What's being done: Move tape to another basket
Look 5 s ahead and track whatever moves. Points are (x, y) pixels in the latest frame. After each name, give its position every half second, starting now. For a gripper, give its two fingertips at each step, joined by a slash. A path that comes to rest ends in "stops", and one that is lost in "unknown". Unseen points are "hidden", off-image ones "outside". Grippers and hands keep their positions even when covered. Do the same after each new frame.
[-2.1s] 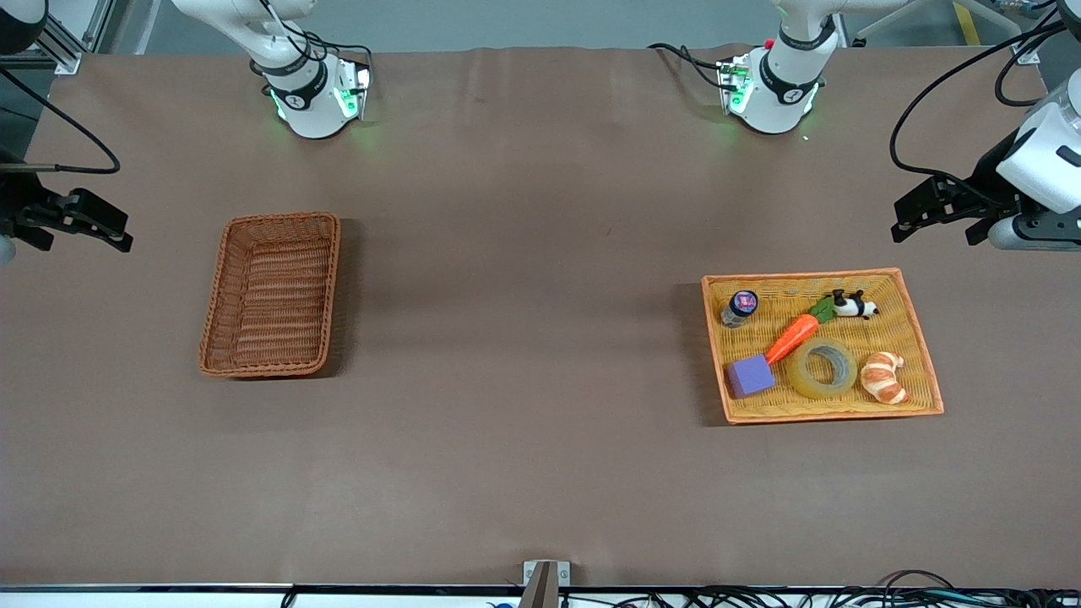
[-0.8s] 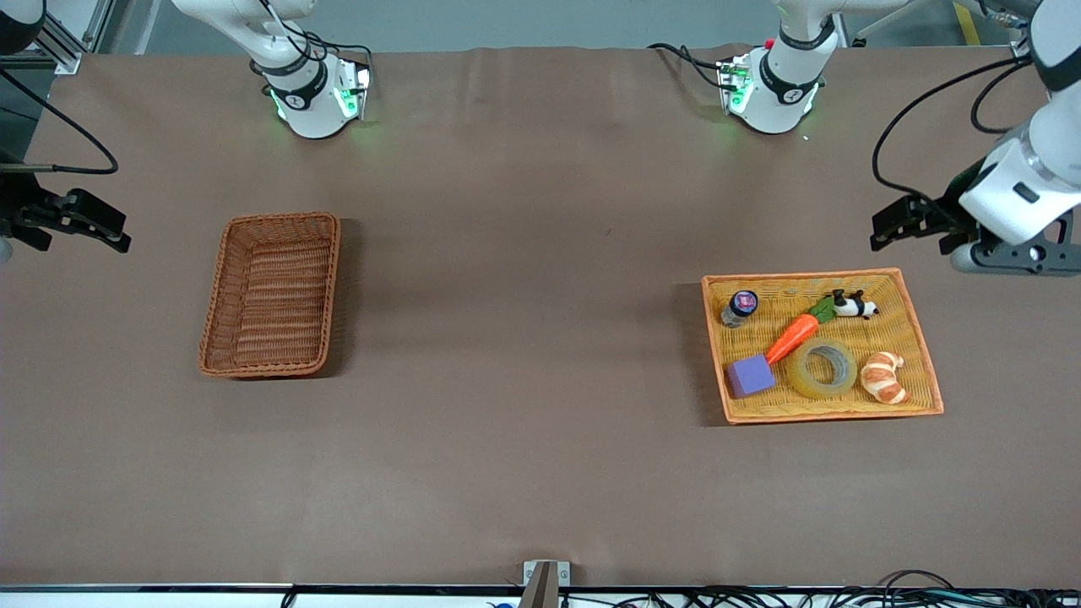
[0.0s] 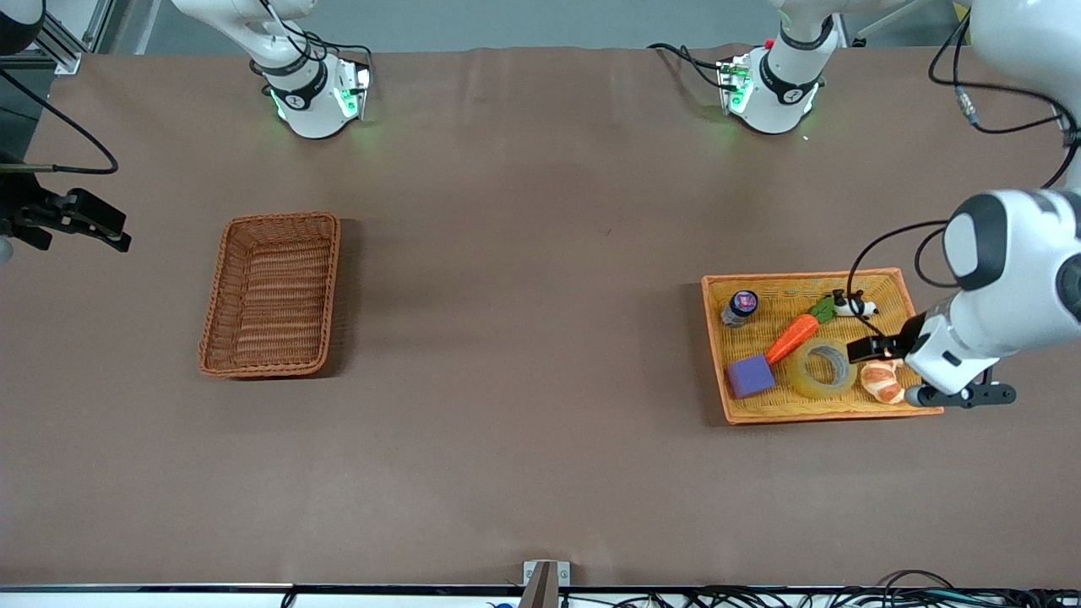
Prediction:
yellowish tape roll: (823, 368) (823, 368) (821, 369) (824, 374) (823, 373) (671, 338) (555, 318) (497, 312) (483, 308) stops
robot's left gripper: (853, 360)/(903, 358) (838, 383)/(880, 379) (821, 376)/(857, 373) (834, 376)/(845, 375) (857, 373)/(869, 373) (694, 342)/(706, 344) (559, 307)/(570, 309) (509, 319)/(519, 322) (497, 313)/(507, 317) (495, 307)/(506, 310) (481, 303)/(515, 315)

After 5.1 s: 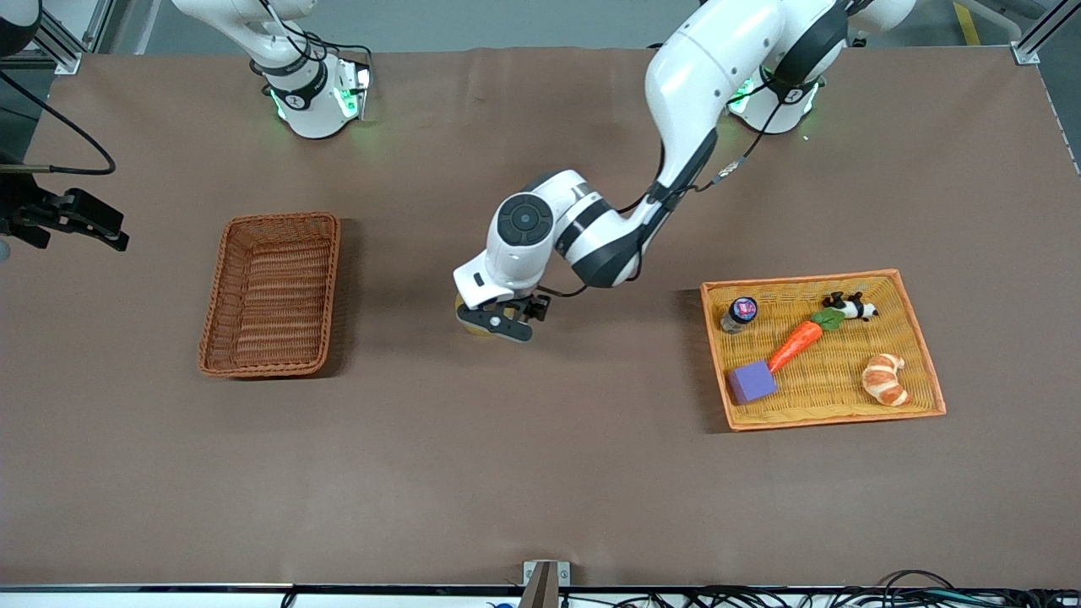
yellowish tape roll: (485, 306) (485, 306) (485, 306) (485, 306) (486, 306) (488, 306) (491, 306) (486, 311) (391, 316) (345, 307) (307, 298)
robot's left gripper: (483, 302)/(523, 316) (555, 316)/(608, 326) (707, 334)/(769, 334) (784, 312)/(850, 311) (845, 296)/(914, 293) (877, 254)/(943, 254) (869, 234)/(937, 234) (863, 240)/(930, 239) stops
robot's right gripper: (50, 242)/(122, 244) (150, 253)/(220, 249) (359, 305)/(416, 303) (424, 316)/(471, 310) (434, 317)/(478, 309) (444, 315)/(486, 306) (460, 309)/(484, 303) (460, 314)/(471, 313) (360, 322)/(373, 322) (205, 317)/(218, 314) (231, 303)/(242, 300)

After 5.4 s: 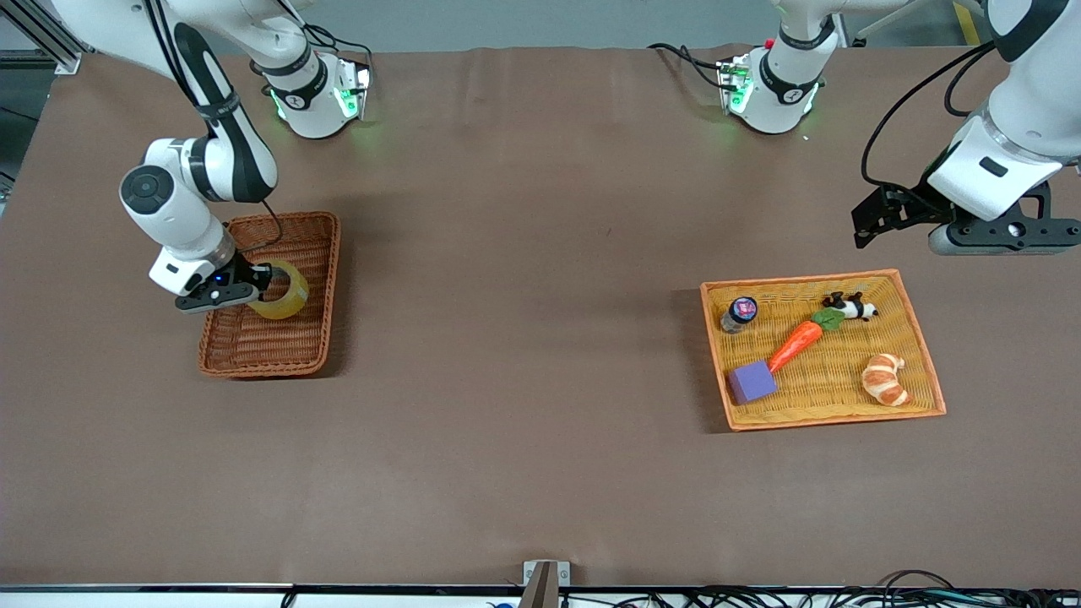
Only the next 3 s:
robot's left gripper: (860, 243)/(928, 243) (853, 242)/(921, 244) (856, 241)/(925, 242) (859, 242)/(928, 242) (863, 232)/(934, 232) (872, 226)/(943, 226) (872, 227)/(941, 227)
robot's right gripper: (246, 299)/(257, 297) (238, 307)/(265, 301) (195, 325)/(246, 320) (106, 289)/(171, 295) (65, 210)/(134, 217) (65, 213)/(135, 214) (47, 215)/(120, 213)

